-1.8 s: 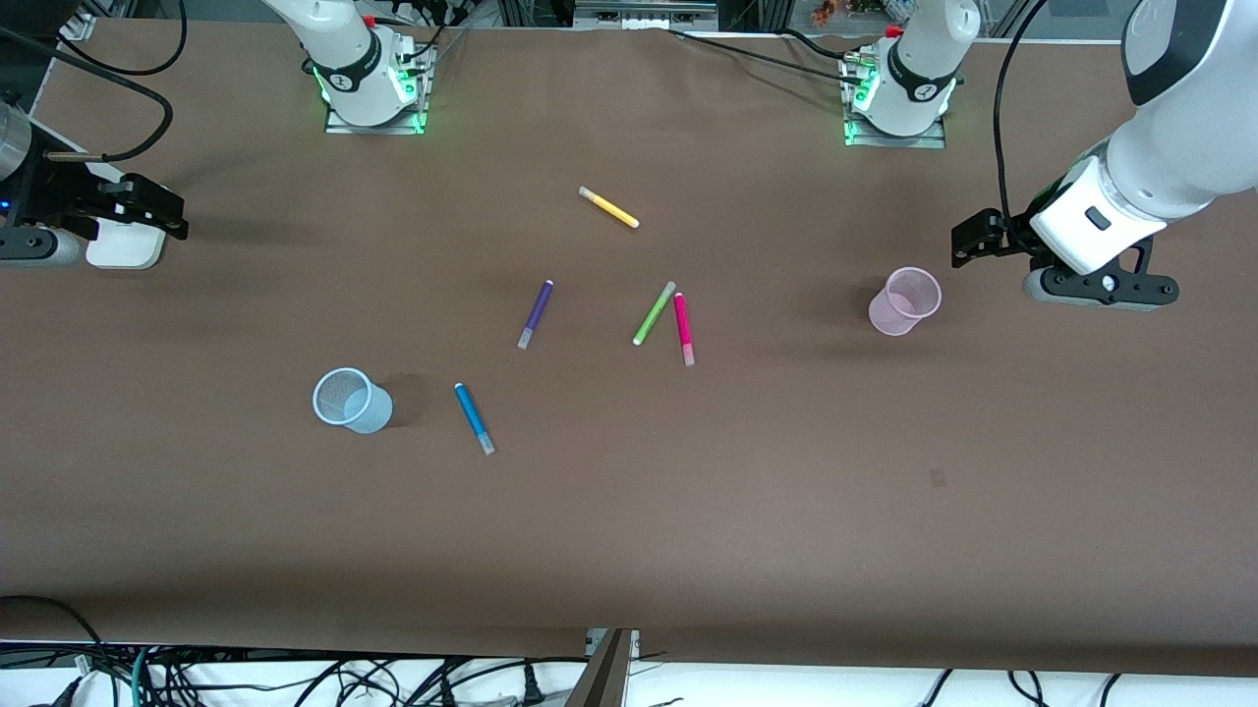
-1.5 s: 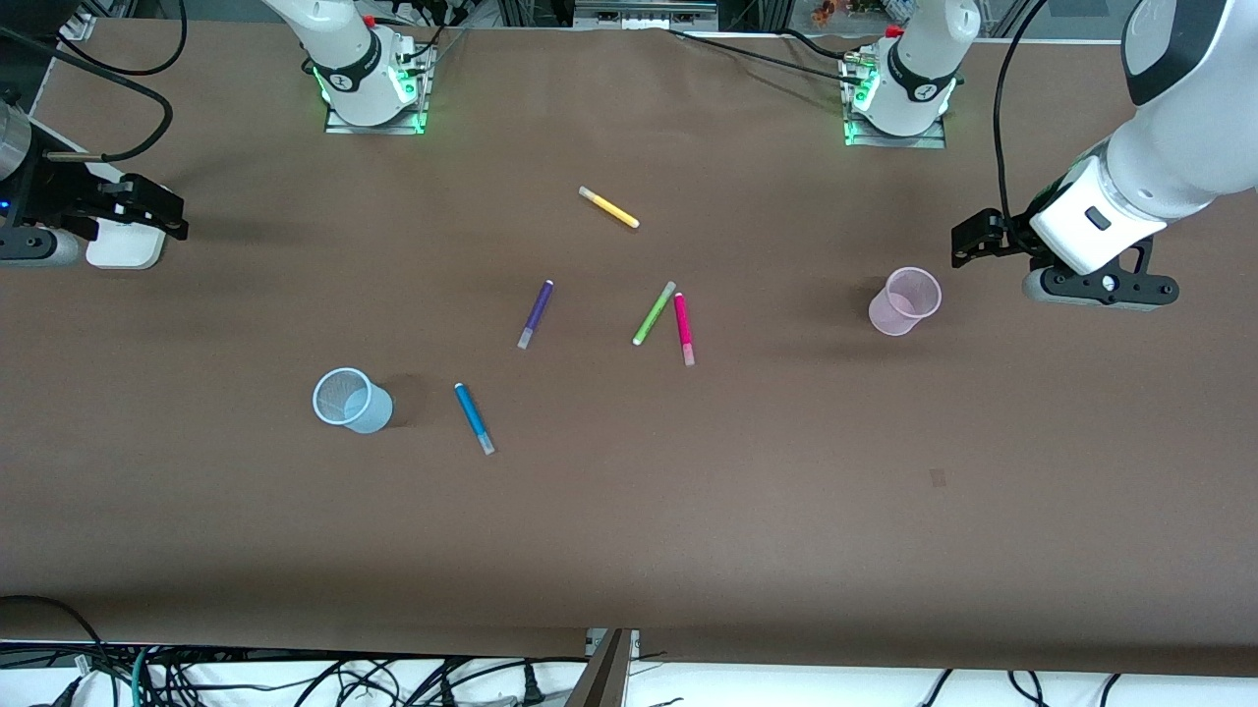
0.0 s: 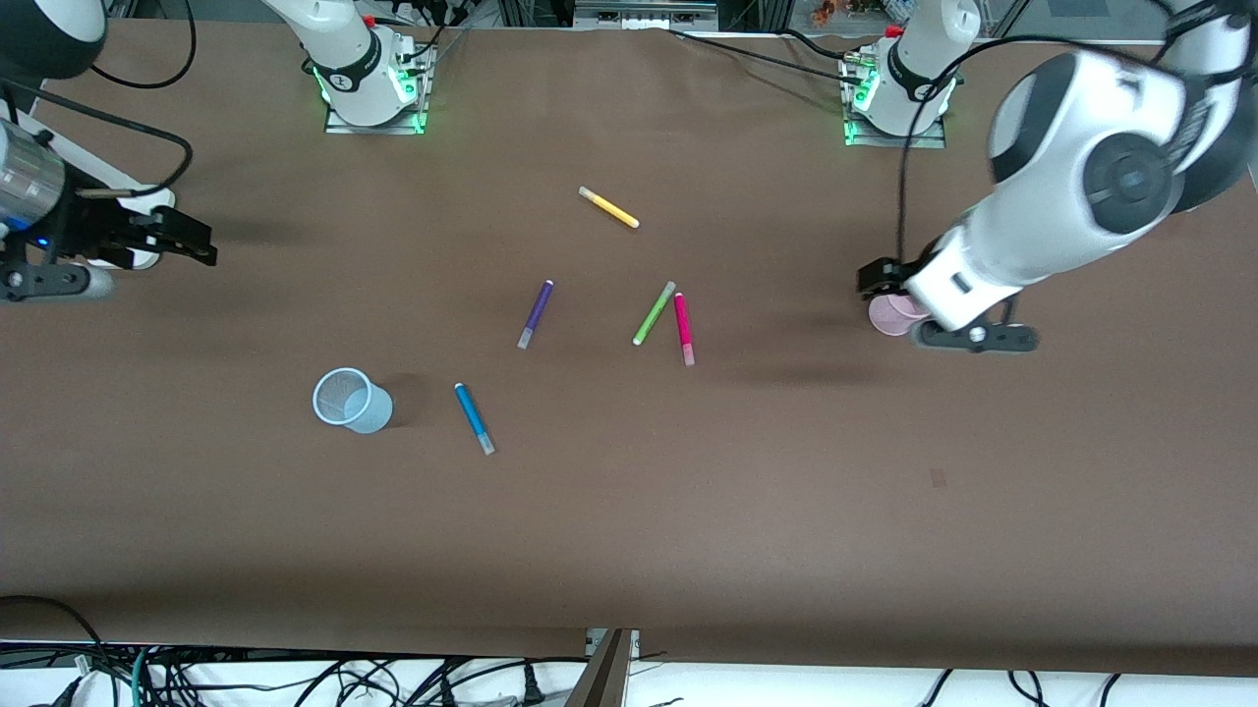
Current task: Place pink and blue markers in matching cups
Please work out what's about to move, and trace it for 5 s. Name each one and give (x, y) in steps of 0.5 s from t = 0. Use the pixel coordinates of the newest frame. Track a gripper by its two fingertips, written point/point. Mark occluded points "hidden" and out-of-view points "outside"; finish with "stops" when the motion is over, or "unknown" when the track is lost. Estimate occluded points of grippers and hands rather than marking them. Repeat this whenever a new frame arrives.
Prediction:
pink marker: (684, 328) (684, 328) (684, 328) (684, 328) hidden hidden (754, 322) (881, 314) (898, 314) (913, 312) (914, 303)
blue marker: (474, 418) (474, 418) (474, 418) (474, 418) (474, 418) (474, 418) (474, 418) hidden hidden hidden (328, 395)
robot's left gripper: (867, 293)/(933, 297) (747, 316)/(805, 314) (681, 338)/(733, 336) (665, 344)/(714, 341) (664, 345)/(707, 341) (685, 350)/(694, 349) (752, 348)/(762, 348) (858, 348)/(869, 352) (904, 346)/(913, 354) (892, 320)/(897, 329) (899, 307)/(903, 316)
robot's right gripper: (135, 262)/(211, 259) (232, 312)/(301, 302) (321, 353)/(382, 338) (382, 394)/(438, 377) (413, 427)/(466, 411) (449, 434)/(498, 415) (462, 439)/(503, 424) (481, 440)/(490, 437) (441, 428)/(450, 422) (372, 403)/(380, 395) (354, 401)/(359, 391)

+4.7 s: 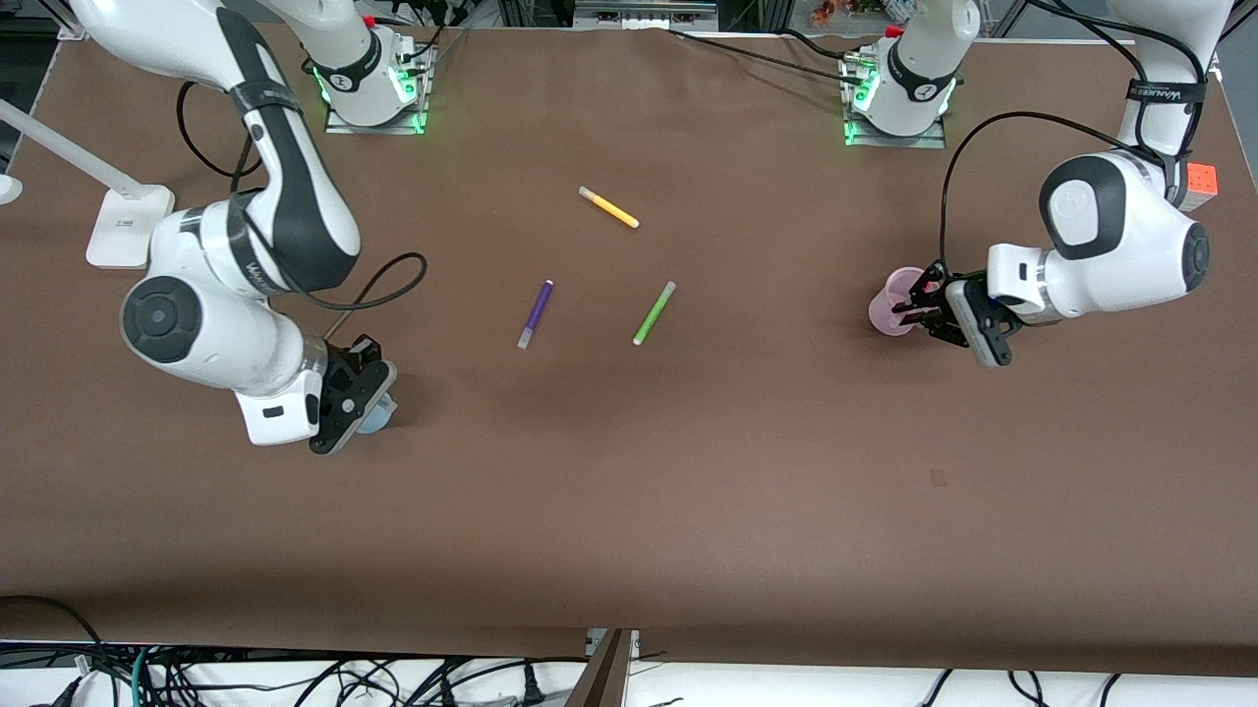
robot's left gripper: (895, 311)/(900, 321) (899, 307)/(903, 316) (904, 295)/(917, 329) (927, 301)/(954, 350) (998, 288)/(1051, 328) (973, 287)/(1048, 306) (962, 277)/(1041, 287) (963, 273)/(1041, 283) (972, 256)/(1053, 265) (988, 226)/(1070, 228) (983, 233)/(1061, 235)
robot's right gripper: (369, 400)/(376, 391) (339, 402)/(343, 391) (350, 398)/(351, 387) (368, 397)/(369, 386) (366, 393)/(366, 382) (339, 413)/(344, 368) (301, 416)/(323, 364) (261, 391)/(310, 361) (198, 338)/(267, 332) (168, 285)/(247, 283) (116, 227)/(199, 229)

